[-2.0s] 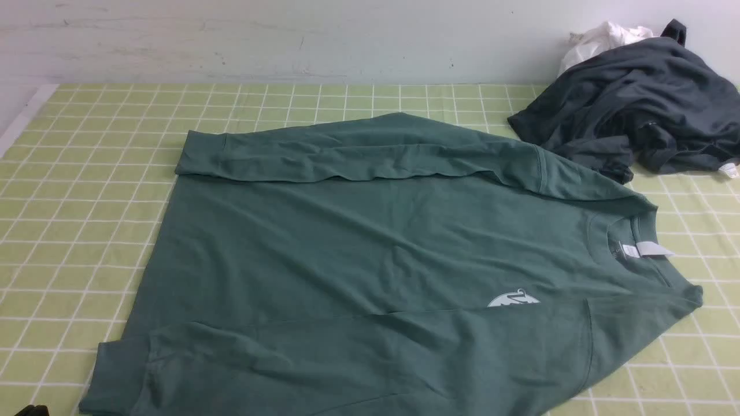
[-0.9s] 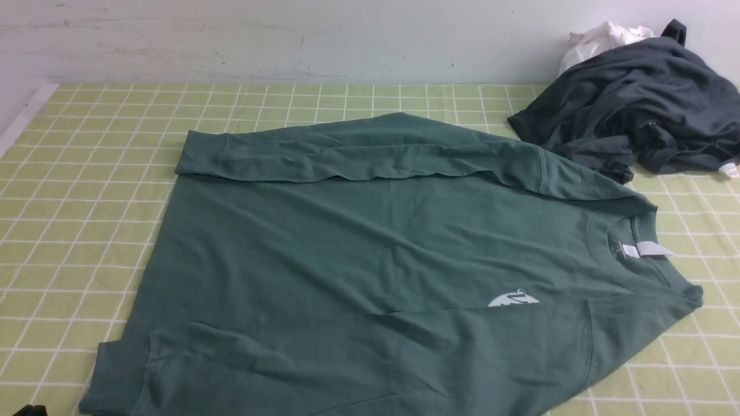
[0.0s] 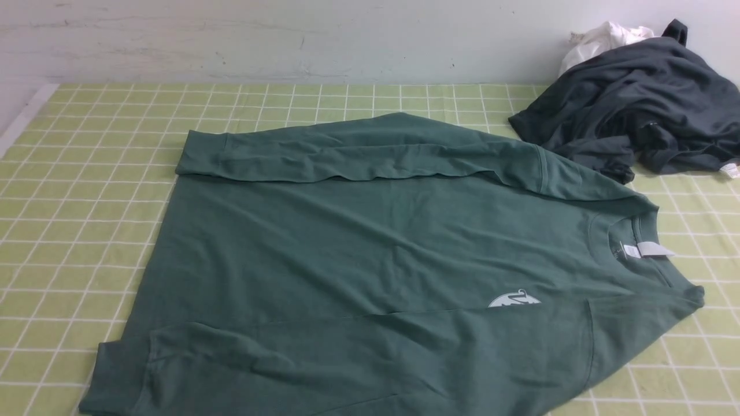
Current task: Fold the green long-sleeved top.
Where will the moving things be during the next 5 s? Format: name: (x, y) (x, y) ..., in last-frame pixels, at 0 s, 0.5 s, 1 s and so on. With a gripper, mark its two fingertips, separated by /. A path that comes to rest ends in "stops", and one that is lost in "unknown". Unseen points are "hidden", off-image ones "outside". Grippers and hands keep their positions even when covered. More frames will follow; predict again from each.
robot's left gripper: outside outside (119, 339)/(119, 339) (89, 345)/(121, 340) (115, 347)/(125, 346) (145, 219)/(148, 219) (177, 166)/(183, 167) (180, 155)/(217, 152) (187, 153)/(189, 153) (165, 197)/(168, 197) (118, 277)/(138, 280)
robot's right gripper: outside outside (710, 316)/(710, 316) (580, 364)/(580, 363) (571, 365)/(572, 365) (570, 363)/(570, 363) (570, 357)/(570, 357) (565, 367)/(566, 367) (562, 372)/(562, 372) (566, 388)/(566, 387) (562, 370)/(563, 370)

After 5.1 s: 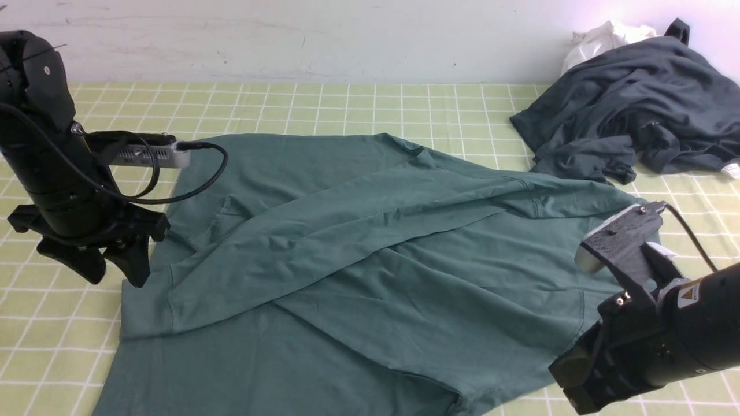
green long-sleeved top: (376, 277) (376, 277) (376, 277) (376, 277) (376, 277) (377, 277) (378, 276) (378, 276) (378, 267) (380, 222) (392, 194)
robot's left gripper: (105, 278)/(140, 281) (136, 396)/outside (163, 402)/(166, 411) (119, 414)/outside outside (123, 409)/(124, 409) (116, 400)/(116, 400) (124, 399)/(124, 399) (127, 388)/(127, 388) (128, 211)/(128, 211) (199, 97)/(199, 97)
robot's right gripper: (560, 373)/(560, 373) (538, 397)/(538, 396) (532, 401)/(532, 401) (529, 401)/(529, 401) (524, 404)/(524, 404) (523, 405)/(523, 405) (550, 334)/(552, 329) (588, 376)/(587, 350) (584, 360)/(584, 359) (574, 232)/(575, 231) (523, 135)/(523, 135)

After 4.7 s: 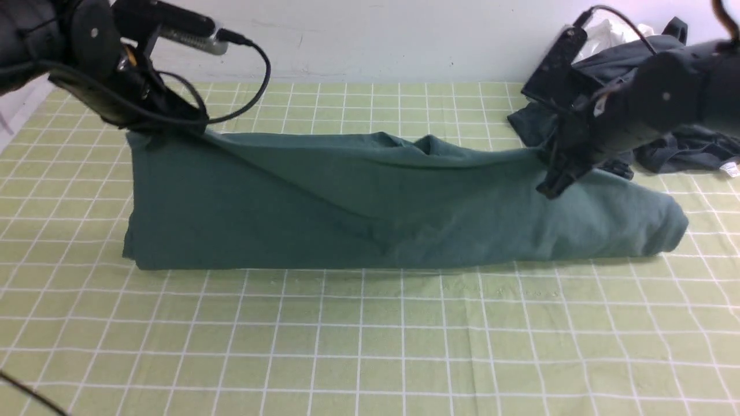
green long-sleeved top: (387, 203) (395, 188) (395, 188) (395, 188) (395, 188) (395, 188) (405, 188) (423, 179) (398, 190) (374, 201) (373, 200)
robot's left gripper: (160, 124)/(160, 124) (214, 113)/(220, 115) (175, 72)/(198, 75) (256, 126)/(256, 126) (174, 82)/(174, 82) (108, 250)/(108, 250) (124, 288)/(124, 288) (126, 274)/(126, 274) (132, 269)/(132, 269) (135, 275)/(135, 275) (159, 236)/(159, 236)
robot's right gripper: (548, 161)/(548, 160) (528, 134)/(529, 132) (504, 134)/(517, 130) (458, 120)/(459, 120) (532, 60)/(537, 59) (620, 190)/(654, 191) (618, 223)/(635, 226) (715, 73)/(717, 73) (323, 103)/(325, 103) (277, 107)/(303, 105) (241, 231)/(241, 230)

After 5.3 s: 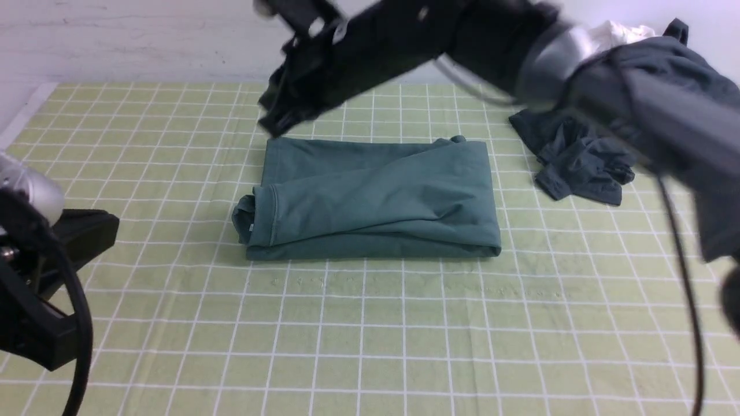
robot's left gripper: (112, 228)/(112, 228) (70, 214)/(70, 214) (73, 218)/(73, 218) (73, 218)/(73, 218) (77, 223)/(77, 223) (77, 223)/(77, 223) (71, 256)/(71, 256) (6, 358)/(6, 358) outside stops
robot's right gripper: (268, 107)/(268, 107) outside outside (707, 387)/(707, 387) outside stops

